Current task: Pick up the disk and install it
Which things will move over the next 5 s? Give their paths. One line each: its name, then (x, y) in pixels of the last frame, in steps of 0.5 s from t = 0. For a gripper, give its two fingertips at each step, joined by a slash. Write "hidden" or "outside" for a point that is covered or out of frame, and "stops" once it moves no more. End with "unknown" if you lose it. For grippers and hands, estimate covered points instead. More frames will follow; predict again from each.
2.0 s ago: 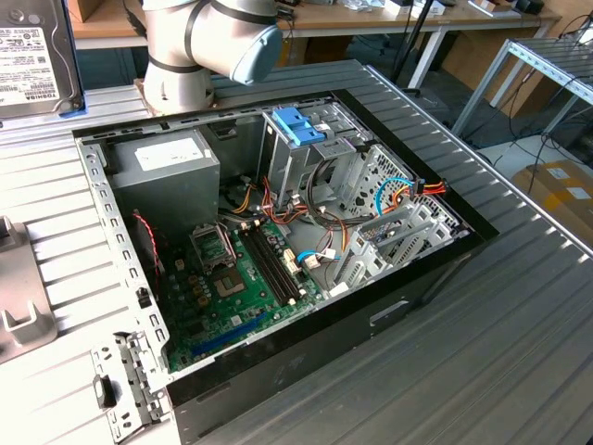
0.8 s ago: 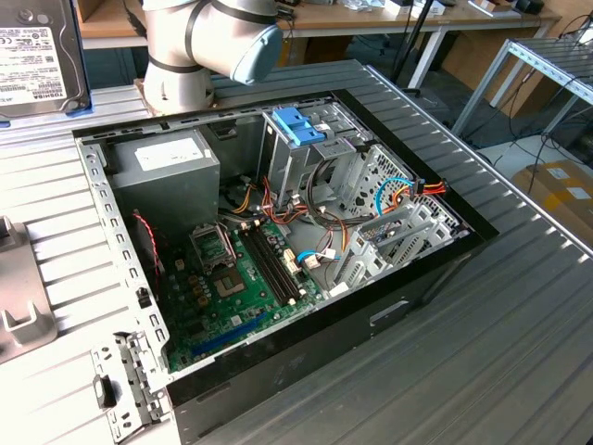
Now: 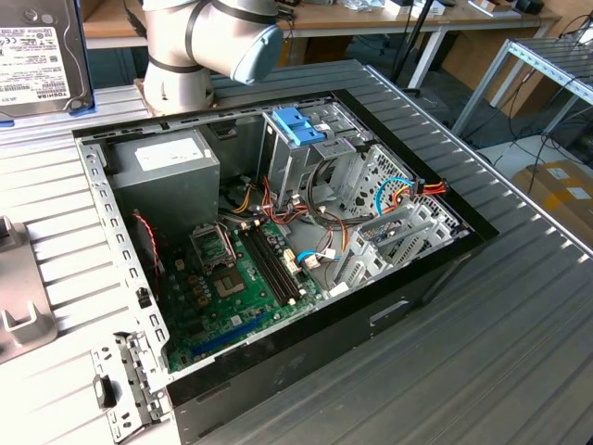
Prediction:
hard disk in blue caddy: (25, 39) (28, 39) (30, 39) (33, 39) (36, 38) (39, 38) (41, 38) (44, 38) (46, 38) (48, 38) (51, 38)
gripper: outside outside outside outside outside outside outside outside/(2, 21) outside/(5, 21) (1, 5)/(8, 21) (4, 5)/(11, 21)

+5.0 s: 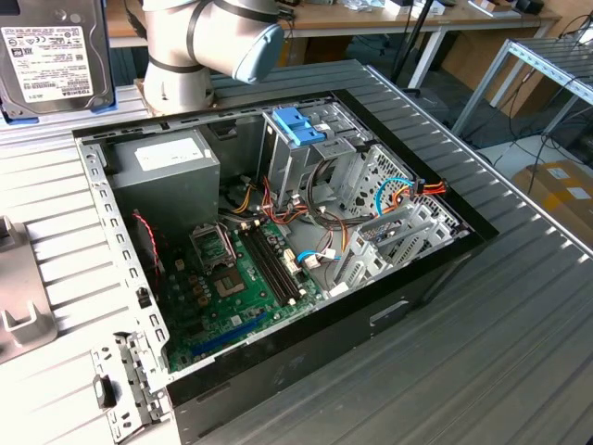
hard disk in blue caddy: (51, 38) (54, 38) (56, 38) (57, 38) (60, 38) (62, 38) (64, 37) (66, 37) (68, 37) (70, 37) (73, 37)
gripper: (4, 5)/(11, 21) (7, 5)/(14, 21) (10, 5)/(17, 21) (12, 5)/(19, 21) (14, 5)/(21, 21) (17, 5)/(25, 20) (20, 5)/(28, 20) (22, 5)/(30, 20) (25, 5)/(33, 20) (28, 5)/(36, 20) (30, 5)/(39, 20)

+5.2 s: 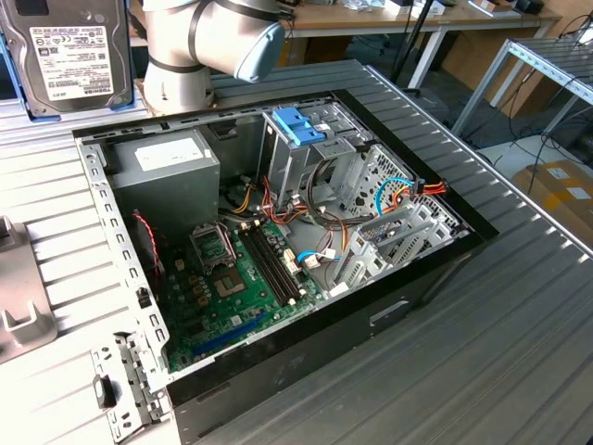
hard disk in blue caddy: (74, 37) (76, 37) (78, 37) (80, 37) (82, 37) (84, 37) (86, 37) (90, 37) (98, 37) (101, 37) (103, 37)
gripper: (32, 5)/(40, 20) (34, 5)/(42, 20) (36, 5)/(45, 20) (39, 5)/(47, 20) (42, 5)/(50, 20) (44, 5)/(53, 20) (47, 5)/(55, 20) (50, 4)/(58, 20) (54, 4)/(63, 19) (67, 4)/(77, 19) (71, 4)/(80, 19)

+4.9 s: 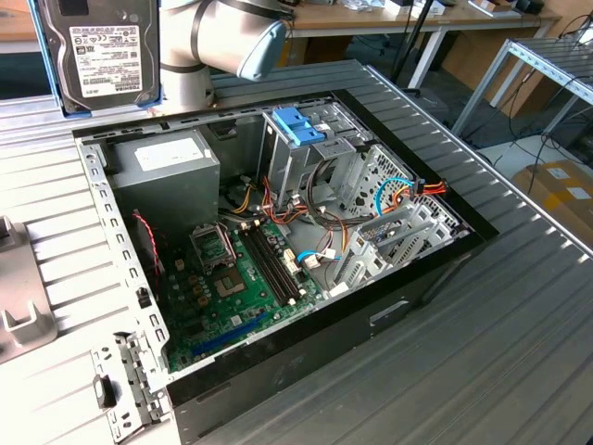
hard disk in blue caddy: (103, 37) (105, 37) (108, 36) (110, 36) (113, 36) (115, 36) (118, 36) (122, 36) (126, 36) (130, 36) (134, 35)
gripper: (70, 4)/(79, 19) (73, 4)/(83, 19) (76, 4)/(85, 19) (79, 4)/(88, 19) (82, 4)/(91, 18) (85, 4)/(94, 18) (88, 4)/(97, 18) (92, 4)/(102, 18) (97, 4)/(107, 18) (101, 4)/(111, 18) (107, 4)/(117, 18)

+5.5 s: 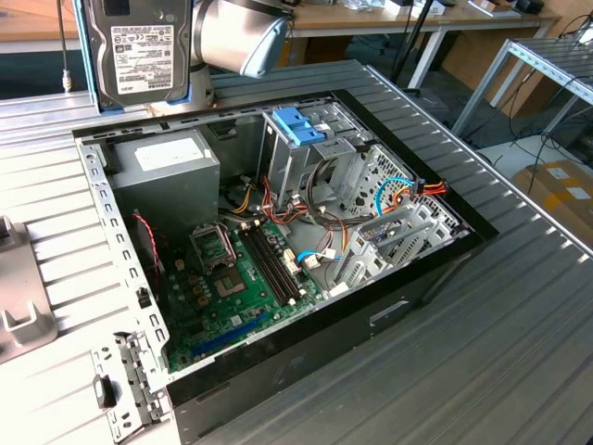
hard disk in blue caddy: (138, 35) (142, 35) (146, 35) (149, 35) (152, 35) (155, 35) (159, 35) (163, 35) (167, 35) (171, 35) (173, 35)
gripper: (111, 4)/(121, 18) (115, 4)/(125, 18) (119, 4)/(129, 18) (123, 4)/(134, 18) (127, 4)/(138, 18) (130, 4)/(141, 18) (134, 4)/(144, 18) (139, 5)/(150, 18) (143, 5)/(154, 18) (148, 5)/(158, 18) (149, 5)/(160, 19)

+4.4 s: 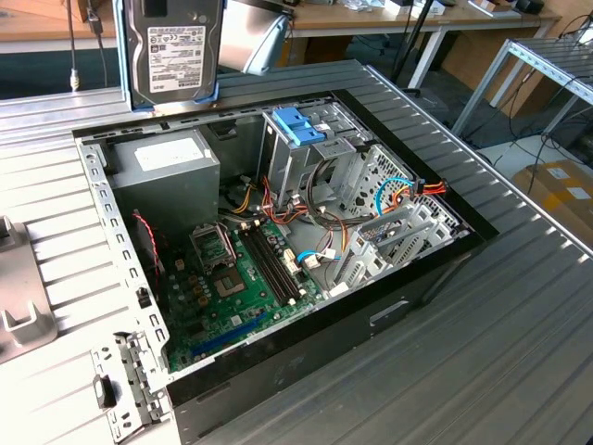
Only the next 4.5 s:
hard disk in blue caddy: (170, 35) (172, 35) (174, 36) (174, 36) (176, 38) (177, 40) (178, 41) (179, 43) stops
gripper: (147, 5)/(158, 19) (149, 5)/(160, 19) (149, 5)/(160, 19) (150, 6)/(161, 20) (151, 8)/(162, 21) (153, 10)/(164, 23) (154, 11)/(165, 25) (155, 12)/(166, 27) stops

